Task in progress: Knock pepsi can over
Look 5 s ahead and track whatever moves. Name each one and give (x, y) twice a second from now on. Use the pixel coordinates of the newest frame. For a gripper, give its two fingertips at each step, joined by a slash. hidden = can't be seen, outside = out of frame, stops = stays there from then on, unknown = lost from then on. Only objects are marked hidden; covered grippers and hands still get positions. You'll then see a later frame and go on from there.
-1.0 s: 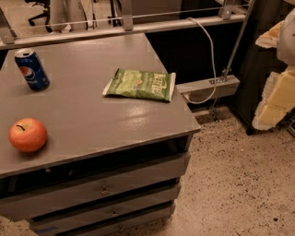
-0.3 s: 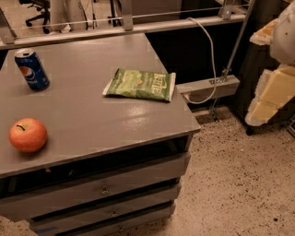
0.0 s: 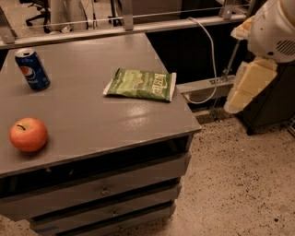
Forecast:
blue pepsi can: (32, 70) (32, 70) (32, 70) (32, 70) (32, 70) (32, 70) (32, 70) (32, 70) (32, 70) (32, 70) (43, 67)
robot gripper: (230, 109)/(232, 34) (185, 102)/(190, 40) (142, 97)/(153, 45) (139, 97)/(150, 45) (137, 96)/(147, 45) (110, 89)/(122, 42) (84, 82)/(96, 39) (59, 79)/(72, 40) (39, 84)/(52, 47) (24, 79)/(35, 54) (32, 72)/(41, 53)

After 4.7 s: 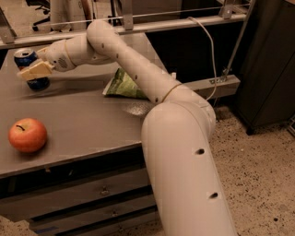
blue pepsi can: (32, 70) (49, 65) (66, 62) (84, 60) (102, 57) (102, 59) (101, 60) (99, 63) (95, 68) stops
robot gripper: (20, 75)/(29, 56) (37, 70)/(46, 52) (57, 68)/(64, 50) (77, 67)/(83, 49) (98, 66)/(101, 48) (98, 68)/(100, 49) (98, 69)/(98, 51) (99, 73)/(96, 51) (101, 81)/(94, 50) (102, 83)/(86, 44) (101, 83)/(85, 44)

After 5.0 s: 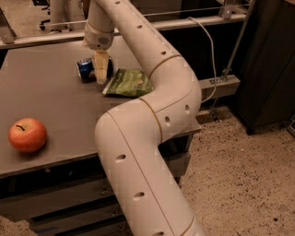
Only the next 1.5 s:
robot gripper: (101, 83)/(85, 44) (105, 78)/(92, 38) (110, 72)/(99, 31) (113, 69)/(104, 27)

